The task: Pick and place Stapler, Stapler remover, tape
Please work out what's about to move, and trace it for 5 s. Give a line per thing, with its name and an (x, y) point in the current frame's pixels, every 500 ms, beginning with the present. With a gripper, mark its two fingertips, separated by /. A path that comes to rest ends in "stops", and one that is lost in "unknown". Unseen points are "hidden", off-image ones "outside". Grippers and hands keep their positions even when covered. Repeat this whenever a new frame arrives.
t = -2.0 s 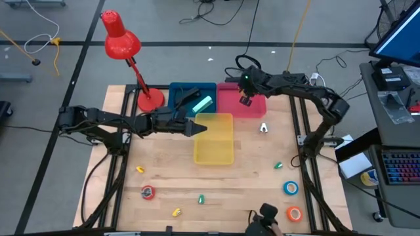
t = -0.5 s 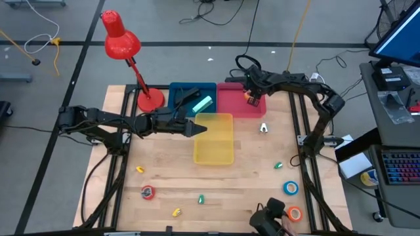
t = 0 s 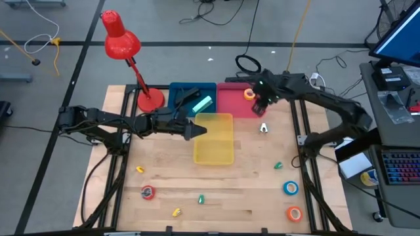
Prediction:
blue tape roll: (291, 188) (291, 188) (291, 188) (291, 188) (291, 188) hidden (291, 188) (291, 188) (290, 187) (274, 183) (252, 157)
robot's left gripper: (206, 129)/(207, 131) (206, 134)/(207, 139) (206, 137)/(206, 141) (206, 137)/(206, 141) (206, 136)/(206, 141) (206, 136)/(206, 141) (206, 137)/(206, 141) (206, 137)/(206, 141) (206, 137)/(206, 141) (208, 136)/(207, 140) (208, 139)/(207, 144)
robot's right gripper: (257, 103)/(260, 99) (269, 143)/(271, 138) (289, 162)/(293, 159) (294, 175)/(300, 172) (296, 184)/(305, 182) (296, 184)/(304, 181) (297, 185)/(304, 181) (293, 183)/(300, 180) (294, 184)/(299, 182) (283, 187)/(284, 187) (246, 154)/(246, 154)

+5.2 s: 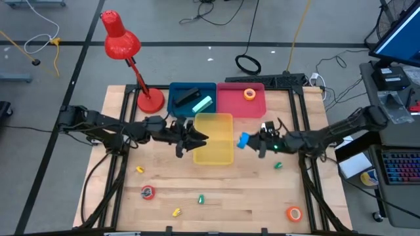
blue tape roll: (243, 140) (226, 134) (225, 132) (225, 131) (223, 128) (220, 123) (231, 104) (232, 100) (231, 101) (233, 106) (236, 108)
robot's left gripper: (208, 137)/(207, 143) (214, 132)/(214, 138) (217, 131)/(217, 137) (226, 133)/(226, 139) (225, 143)/(225, 144) (225, 128)/(225, 129) (236, 104)/(237, 105) (237, 97)/(238, 98) (232, 97)/(233, 98) (231, 101)/(233, 102) (231, 101)/(236, 105)
robot's right gripper: (239, 138)/(240, 138) (223, 133)/(223, 133) (221, 130)/(221, 129) (221, 130)/(221, 129) (222, 142)/(223, 140) (232, 155)/(231, 152) (245, 137)/(245, 134) stops

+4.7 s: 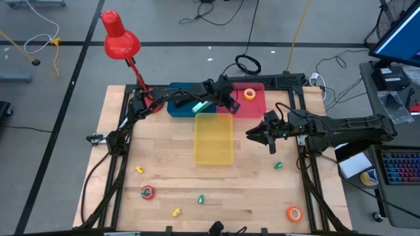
robot's left gripper: (231, 102)/(234, 103) (231, 102)/(236, 105) (231, 109)/(234, 114) (234, 124)/(235, 131) (234, 131)/(234, 139) (232, 137)/(232, 144) (231, 141)/(231, 149) (237, 145)/(237, 154) (238, 154)/(238, 163) (228, 161)/(226, 171) (200, 153)/(198, 163)
robot's right gripper: (246, 137)/(246, 134) (246, 138)/(246, 135) (266, 164)/(266, 162) (282, 189)/(284, 188) (284, 215)/(288, 215) (284, 213)/(287, 212) (297, 206)/(299, 202) (298, 203)/(299, 199) (294, 200)/(295, 197) (295, 201)/(294, 197) (300, 206)/(299, 202)

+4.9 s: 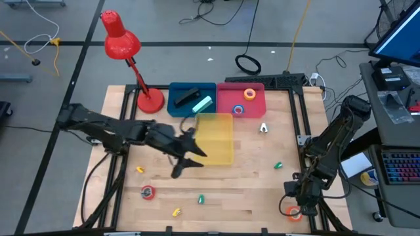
orange tape roll: (294, 214) (294, 214) (294, 213) (293, 211) (293, 209) (283, 199) (250, 131) (247, 102) (249, 102) stops
robot's left gripper: (207, 155)/(205, 164) (181, 150)/(178, 158) (174, 149)/(171, 158) (169, 147)/(166, 156) (168, 148)/(165, 156) (167, 150)/(164, 159) (163, 150)/(159, 158) (162, 149)/(158, 158) (163, 144)/(160, 153) (164, 142)/(161, 150) (164, 141)/(161, 150)
robot's right gripper: (300, 206)/(299, 202) (300, 208)/(299, 201) (303, 213)/(300, 202) (296, 213)/(294, 203) (295, 201)/(294, 199) (284, 196)/(284, 194) (251, 128)/(252, 127) (250, 99)/(251, 99) (256, 97)/(258, 96) (254, 99)/(256, 98) (254, 100)/(257, 96)

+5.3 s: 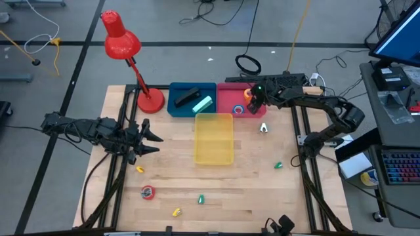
robot's left gripper: (164, 141)/(161, 150) (163, 139)/(160, 147) (165, 150)/(162, 155) (151, 187)/(151, 189) (140, 197)/(140, 200) (138, 194)/(139, 198) (140, 193)/(141, 199) (140, 193)/(141, 199) (139, 185)/(139, 192) (138, 193)/(139, 200) (140, 194)/(144, 197)

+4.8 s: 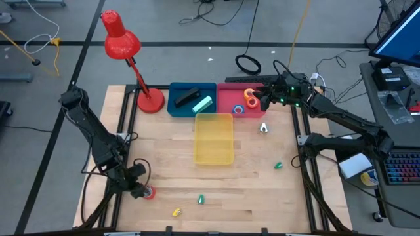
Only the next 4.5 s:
light blue staple remover: (146, 192) (146, 192) (146, 192) (146, 192) hidden hidden (150, 192) (151, 192) (155, 185) (173, 157)
robot's left gripper: (140, 194)/(144, 198) (140, 193)/(144, 196) (139, 196)/(145, 197) (140, 196)/(147, 196) (141, 198)/(148, 198) (141, 197)/(148, 197) (142, 198)/(146, 198) (146, 199)/(146, 199) (146, 199)/(146, 199) (173, 165)/(173, 165)

